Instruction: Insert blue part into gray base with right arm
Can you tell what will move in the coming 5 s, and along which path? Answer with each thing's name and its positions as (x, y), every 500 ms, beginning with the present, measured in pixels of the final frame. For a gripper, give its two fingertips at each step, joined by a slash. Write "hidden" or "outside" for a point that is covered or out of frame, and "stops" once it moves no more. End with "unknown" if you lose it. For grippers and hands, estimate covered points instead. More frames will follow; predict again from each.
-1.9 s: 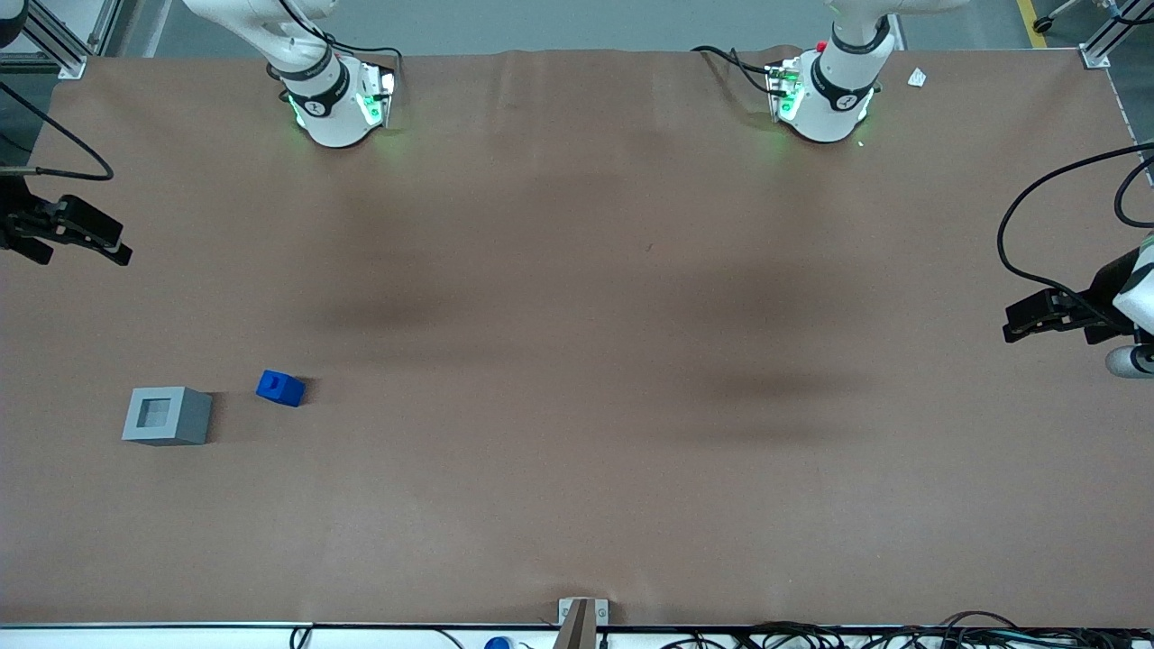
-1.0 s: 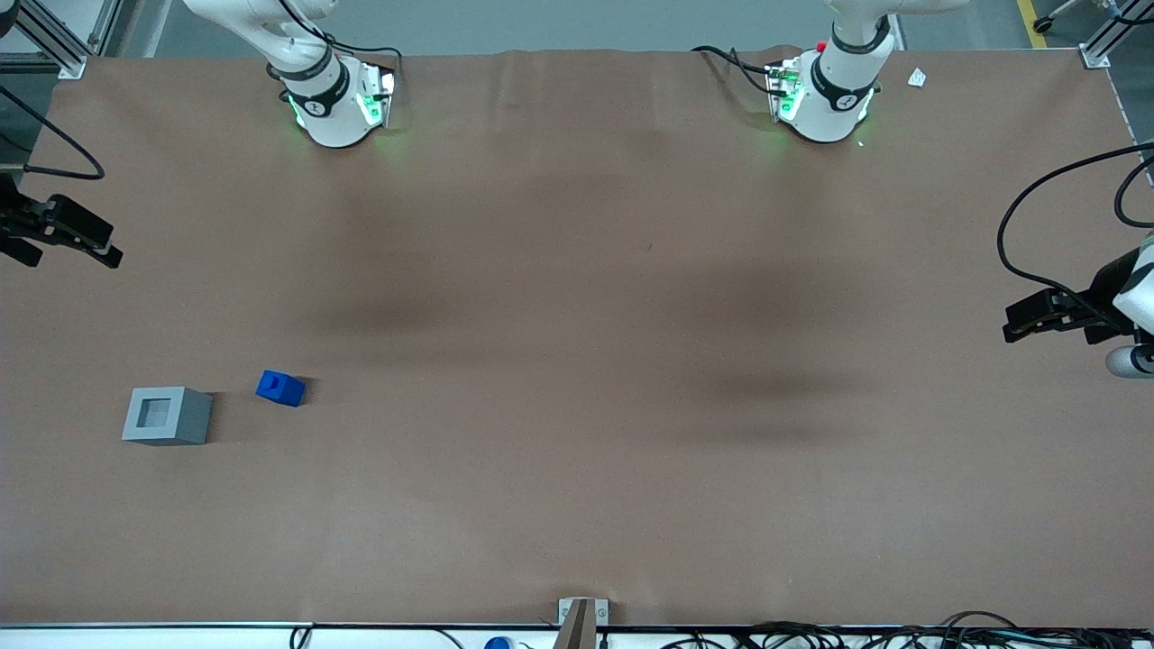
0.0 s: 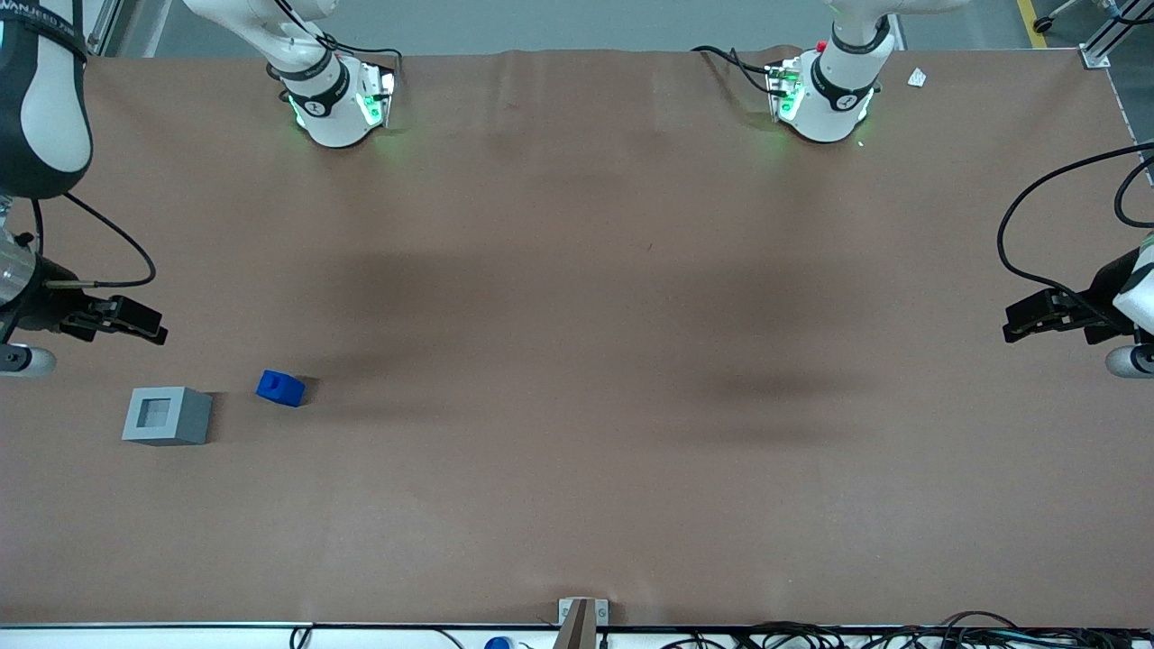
blue block part: (279, 388) (279, 388) (279, 388) (279, 388) (279, 388) (279, 388) (279, 388) (279, 388) (277, 389) (259, 387) (207, 389)
gripper: (99, 335)/(163, 337) (119, 349)/(180, 351) (157, 353)/(212, 357) (190, 371)/(240, 375) (230, 376)/(273, 380) (241, 375)/(279, 381) (251, 382)/(287, 387) (260, 383)/(291, 388) (265, 383)/(289, 388) (243, 379)/(267, 384) (185, 386)/(212, 389)

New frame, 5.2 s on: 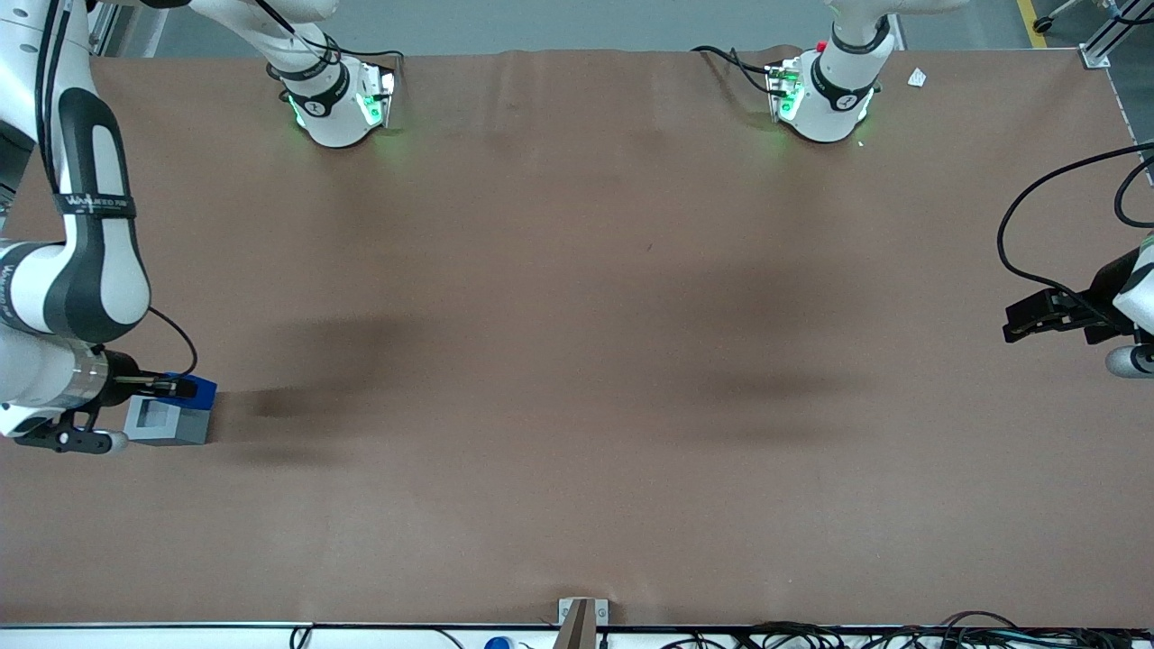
blue block part: (188, 391) (137, 391) (129, 398) (124, 405) (128, 409) (134, 413) (136, 411) stops
gripper: (165, 387)/(193, 390) (111, 388)/(141, 387) (102, 402)/(131, 400) (100, 406)/(129, 404) (103, 406)/(130, 405) (110, 409)/(138, 408) (112, 408)/(139, 408) stops

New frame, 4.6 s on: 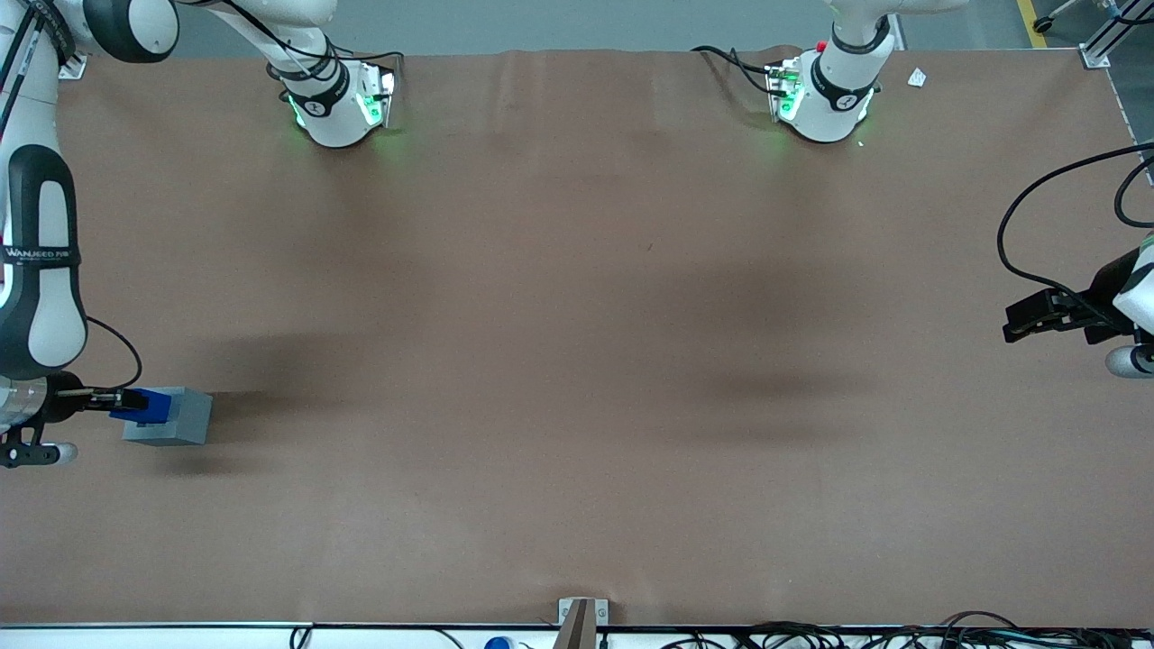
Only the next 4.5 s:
gripper: (119, 404)/(146, 403) (119, 404)/(146, 404) (119, 408)/(146, 408) (121, 408)/(151, 408) (94, 412)/(147, 411) (35, 356)/(101, 350) (11, 250)/(89, 244) (49, 212)/(125, 205) (67, 217)/(139, 211) (66, 214)/(137, 215)

